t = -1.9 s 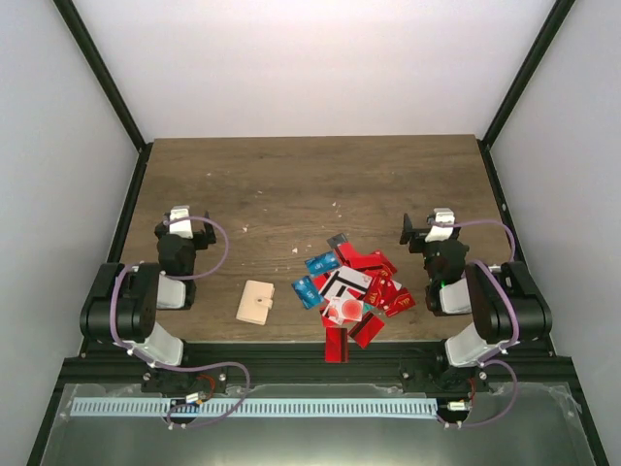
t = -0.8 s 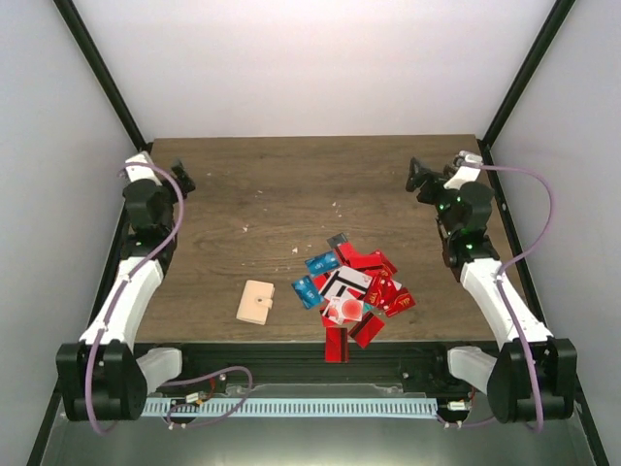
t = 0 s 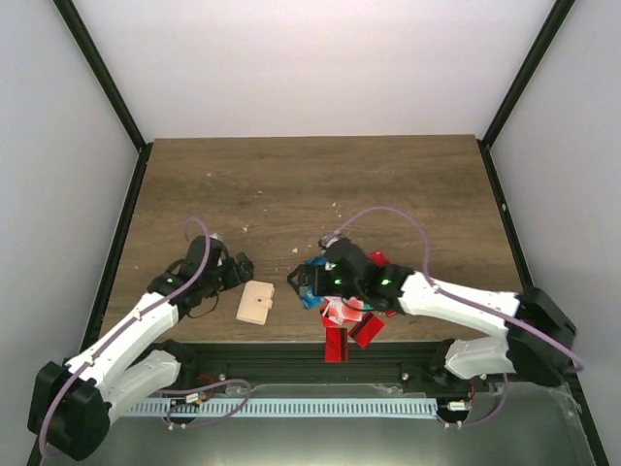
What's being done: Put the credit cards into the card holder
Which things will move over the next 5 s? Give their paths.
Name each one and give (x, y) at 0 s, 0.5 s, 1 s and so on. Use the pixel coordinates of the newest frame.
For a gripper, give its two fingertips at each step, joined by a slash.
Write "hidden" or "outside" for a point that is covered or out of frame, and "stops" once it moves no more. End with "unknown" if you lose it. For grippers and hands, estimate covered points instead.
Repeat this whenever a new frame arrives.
beige card holder: (255, 302) (255, 302) (269, 305) (269, 305) (280, 304) (289, 289) (298, 266) (302, 261) (303, 270) (304, 269) (298, 251)
robot's left gripper: (223, 276)/(252, 264) (236, 304)/(251, 299) (252, 308)/(267, 304) (250, 304)/(263, 301) (268, 307)/(269, 307) (278, 289)/(279, 289) (285, 264)/(285, 264) (289, 266)/(290, 266) (283, 265)/(292, 276) (299, 282)/(299, 282) (292, 255)/(292, 255)
robot's right gripper: (288, 278)/(319, 279) (283, 297)/(307, 296) (286, 291)/(305, 289) (284, 306)/(300, 305) (280, 304)/(292, 304) (285, 285)/(305, 286) (299, 265)/(311, 265) (300, 259)/(301, 258) (301, 269)/(301, 268) (303, 272)/(301, 269) (310, 238)/(329, 226)

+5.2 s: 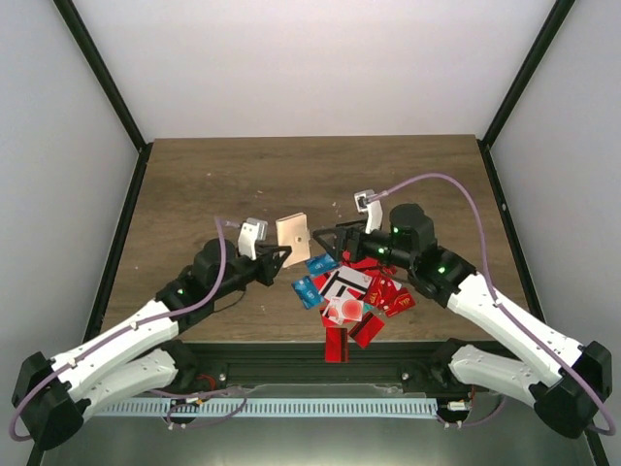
beige card holder: (293, 240) (293, 239) (291, 242) (290, 240) (289, 237) (286, 235) (286, 239) (286, 239) (286, 242) (283, 264) (280, 287)
robot's left gripper: (290, 248)/(290, 249) (289, 246)/(290, 247) (289, 249)/(290, 249) (286, 253)/(287, 253) (286, 240)/(286, 240) (282, 243)/(283, 244) (283, 247)/(284, 248) (283, 248)/(284, 249) (283, 250)/(284, 250) (271, 263)/(277, 264) (251, 286)/(272, 285)
robot's right gripper: (314, 235)/(335, 228) (295, 245)/(321, 242) (291, 238)/(318, 236) (293, 241)/(319, 241) (325, 258)/(352, 259) (319, 250)/(342, 246) (303, 244)/(316, 239) (303, 246)/(310, 244) (304, 239)/(306, 238) (297, 264)/(297, 264) (294, 292)/(294, 292)

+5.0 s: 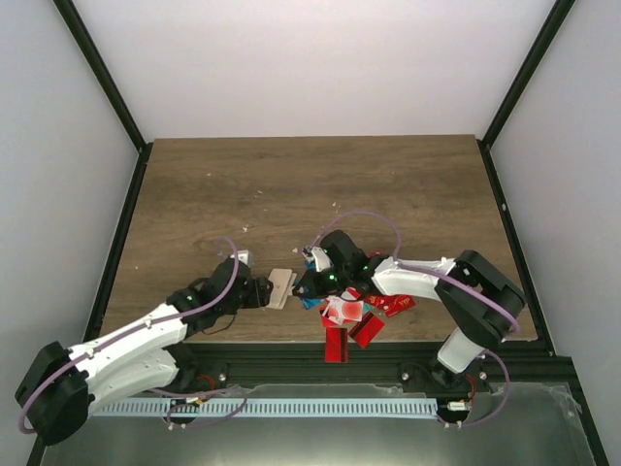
robot's left gripper: (251, 286)/(273, 285) (259, 292)/(284, 294) (261, 296)/(284, 297) (253, 287)/(277, 287) (251, 281)/(276, 280) (261, 279)/(286, 280) (267, 283)/(292, 285) (268, 285)/(293, 288) (268, 286)/(292, 289) (258, 277)/(278, 279) (267, 277)/(267, 277)
robot's right gripper: (293, 293)/(294, 293) (292, 294)/(292, 294) (293, 292)/(293, 292) (294, 293)/(295, 293) (296, 296)/(297, 296) (298, 298)/(298, 298) (301, 297)/(301, 297) (301, 294)/(301, 294) (301, 294)/(301, 294) (302, 294)/(302, 294) (306, 296)/(307, 296)

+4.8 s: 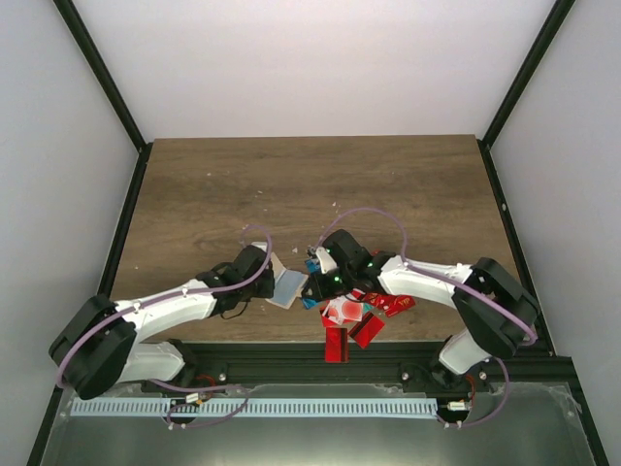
beige card holder: (278, 282) (272, 276) (266, 271) (262, 267) stops
robot's left gripper: (269, 277)/(269, 277) (253, 287)/(255, 286) (242, 300)/(254, 296) (240, 298)/(255, 292) (254, 292)/(271, 288) (272, 302)/(285, 302) (294, 319)/(304, 322) (308, 347)/(317, 351) (315, 351)/(326, 354) (325, 351)/(335, 352) (334, 348)/(336, 349)
robot's right gripper: (303, 295)/(303, 295) (297, 287)/(297, 287) (289, 265)/(290, 265) (291, 249)/(293, 248) (298, 252)/(314, 249) (322, 292)/(345, 294) (333, 326)/(355, 330) (339, 339)/(353, 342) (342, 344)/(352, 346) (345, 348)/(352, 350) (345, 350)/(350, 351)

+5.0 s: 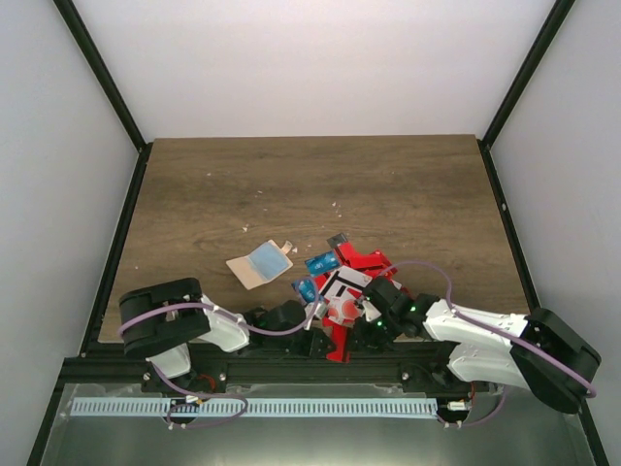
red card with black stripe: (340, 344) (340, 337) (281, 269) (247, 260) (244, 261) (249, 264) (251, 271) (252, 267) (252, 268) (251, 271) (253, 278)
robot's left gripper: (335, 348)/(336, 348) (336, 341)/(336, 341) (283, 277)/(283, 277) (248, 264)/(248, 264) (244, 265)/(244, 265) (248, 268)/(248, 268) (250, 274)/(250, 274) (251, 270)/(251, 270) (253, 272)/(253, 272) (250, 274)/(250, 274) (252, 282)/(252, 282)
robot's right gripper: (345, 350)/(350, 351) (344, 346)/(348, 347) (314, 296)/(325, 295) (279, 247)/(298, 243) (282, 240)/(286, 239) (299, 261)/(300, 261) (298, 264)/(299, 264) (298, 265)/(299, 265) (294, 261)/(294, 261) stops

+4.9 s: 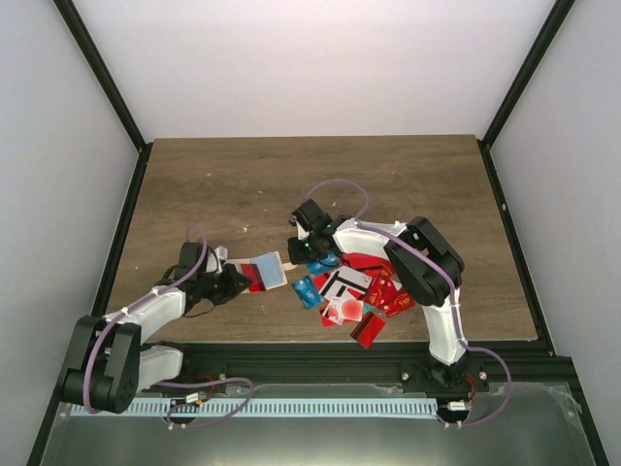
red card with black stripe: (253, 278) (255, 278) (256, 276) (253, 272) (255, 270) (259, 270) (262, 269) stops
robot's left gripper: (251, 281)/(251, 281) (253, 282)/(253, 281) (255, 279)/(255, 279) (253, 274)/(253, 274) (254, 274)/(254, 274) (257, 274)/(257, 273) (260, 273)/(260, 273) stops

